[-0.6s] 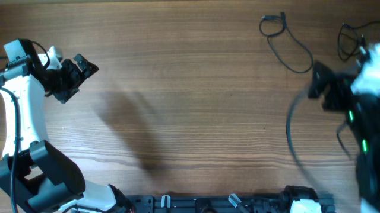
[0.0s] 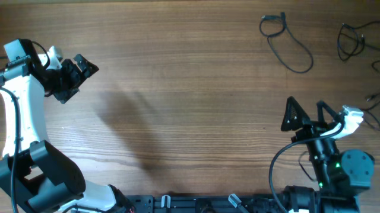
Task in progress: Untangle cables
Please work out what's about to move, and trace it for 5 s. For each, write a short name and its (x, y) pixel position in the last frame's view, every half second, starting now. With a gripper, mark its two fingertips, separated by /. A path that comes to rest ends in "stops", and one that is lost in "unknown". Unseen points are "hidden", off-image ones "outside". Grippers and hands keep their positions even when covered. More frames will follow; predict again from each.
robot's left gripper: (80, 88)/(98, 69) (80, 88)/(98, 69) (80, 88)/(98, 69) (80, 88)/(98, 69) (80, 88)/(98, 69) (80, 88)/(98, 69) (93, 81)/(111, 69) (93, 114)/(132, 128) (120, 202)/outside (112, 118)/(147, 138) (115, 109)/(144, 114)
robot's right gripper: (290, 97)/(318, 101) (296, 101)/(313, 117) (297, 103)/(315, 114) (288, 104)/(313, 111) (280, 107)/(314, 108) stops

